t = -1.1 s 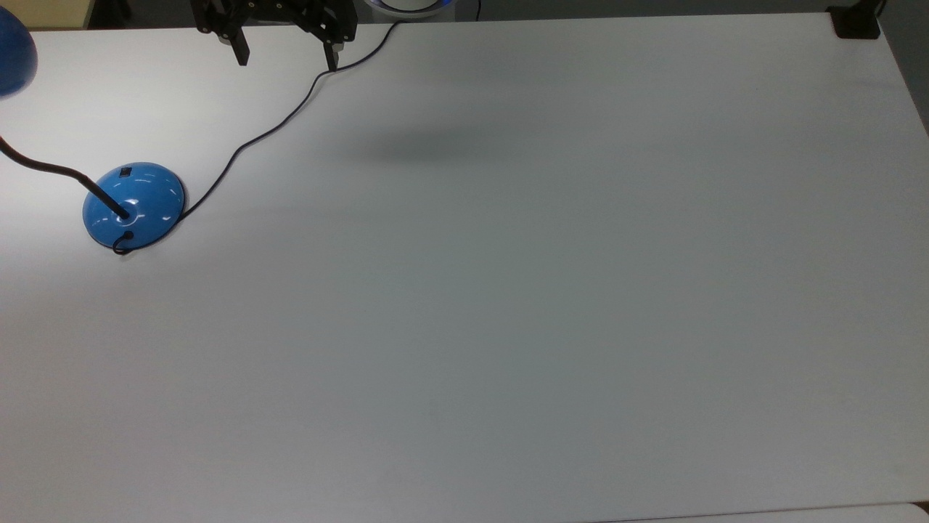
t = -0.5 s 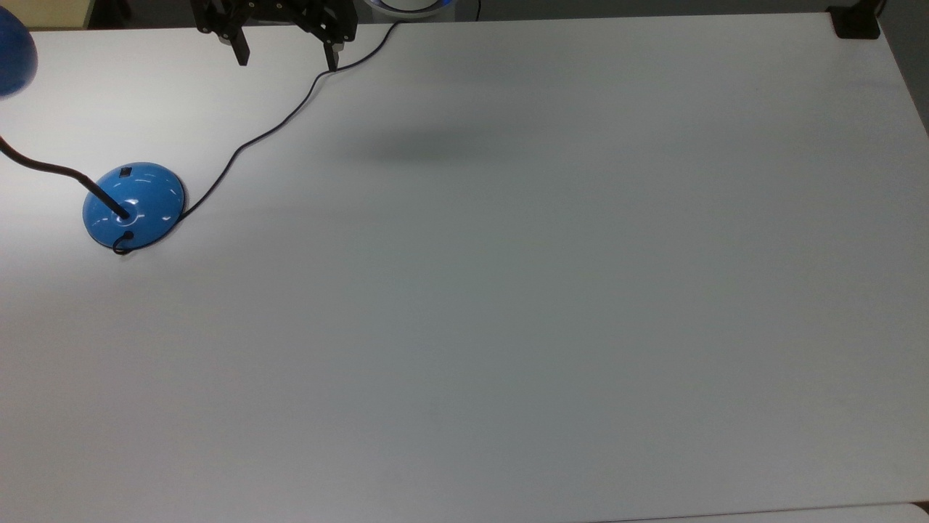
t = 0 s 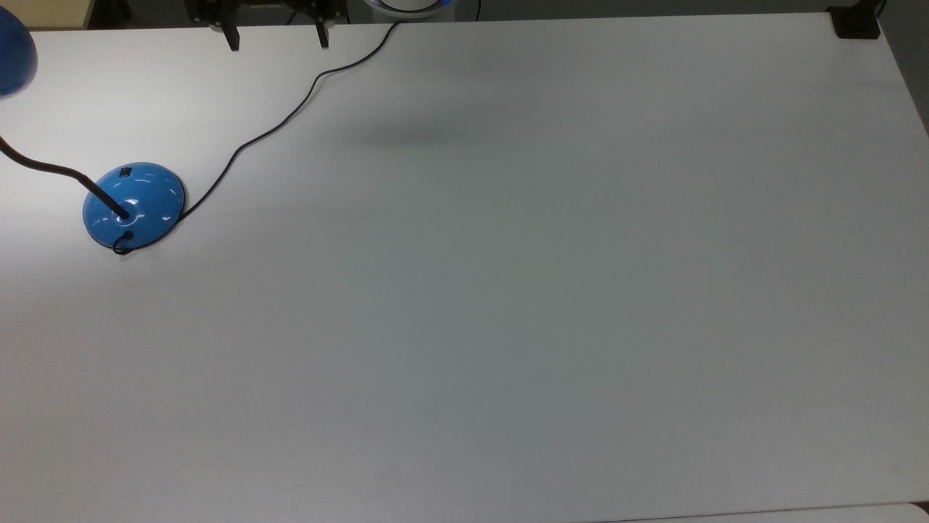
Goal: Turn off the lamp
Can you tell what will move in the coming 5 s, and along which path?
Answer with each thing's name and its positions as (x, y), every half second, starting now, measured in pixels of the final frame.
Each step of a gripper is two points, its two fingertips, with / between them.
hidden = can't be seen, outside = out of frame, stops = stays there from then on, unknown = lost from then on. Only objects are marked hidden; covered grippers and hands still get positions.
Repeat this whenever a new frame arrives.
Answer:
gripper: (243, 55)/(323, 58) outside (90, 11)/outside (91, 90)/(152, 85) (122, 131)/(127, 131) (117, 153)/(117, 153) (117, 161)/(118, 161) stops

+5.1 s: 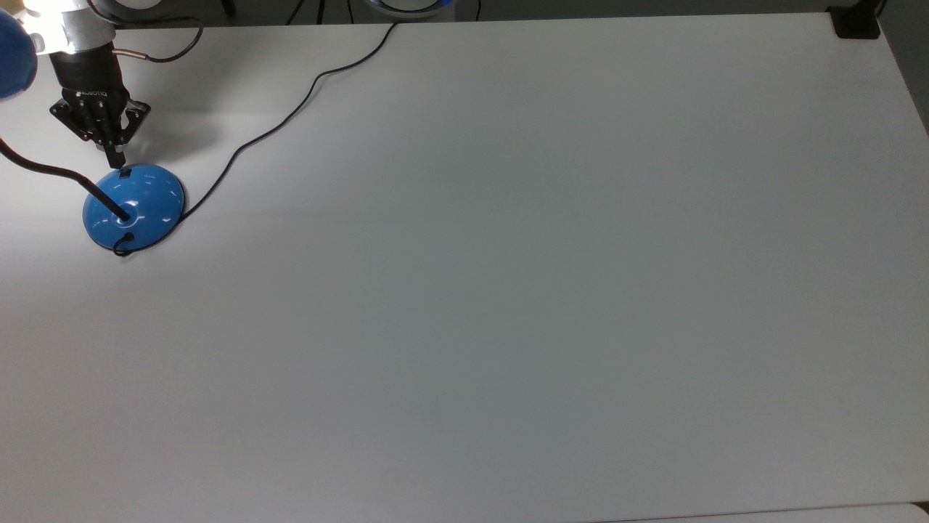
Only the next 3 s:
gripper: (115, 167)/(115, 167) (118, 169)/(118, 169) (122, 167)/(123, 167) (133, 151)/(134, 151) (114, 5)/(115, 4) outside outside

